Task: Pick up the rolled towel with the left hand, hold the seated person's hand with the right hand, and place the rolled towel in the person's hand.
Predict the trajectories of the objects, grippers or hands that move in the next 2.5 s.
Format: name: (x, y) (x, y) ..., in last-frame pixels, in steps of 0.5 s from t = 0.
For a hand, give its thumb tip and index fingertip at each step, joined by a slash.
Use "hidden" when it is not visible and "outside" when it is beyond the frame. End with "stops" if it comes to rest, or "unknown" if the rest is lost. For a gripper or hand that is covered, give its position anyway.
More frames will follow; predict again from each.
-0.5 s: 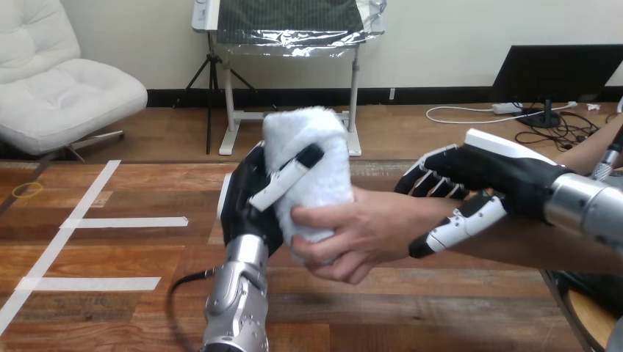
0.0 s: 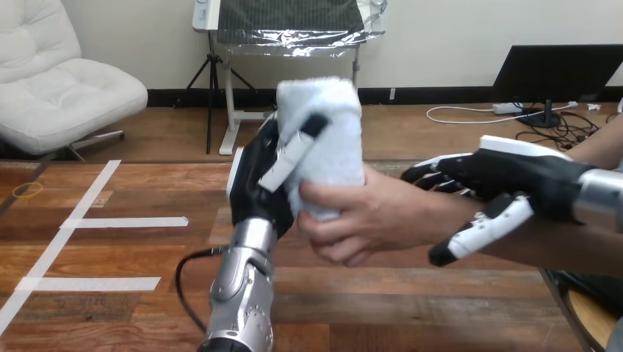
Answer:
rolled light blue towel: (320, 152) (322, 134) (328, 138) (331, 142) (336, 143) (336, 148)
left robot hand: (322, 118)/(302, 100) (300, 87)/(297, 78) (228, 82)/(275, 56) (185, 115)/(237, 61) (158, 178)/(200, 105) (132, 198)/(181, 116)
right robot hand: (431, 258)/(401, 179) (438, 234)/(413, 157) (455, 164)/(432, 120) (488, 139)/(443, 88) (507, 154)/(447, 57) (549, 197)/(458, 66)
person's left hand: (349, 163)/(301, 188) (354, 148)/(303, 176) (360, 154)/(308, 182) (363, 158)/(311, 186) (368, 158)/(315, 186) (368, 163)/(315, 193)

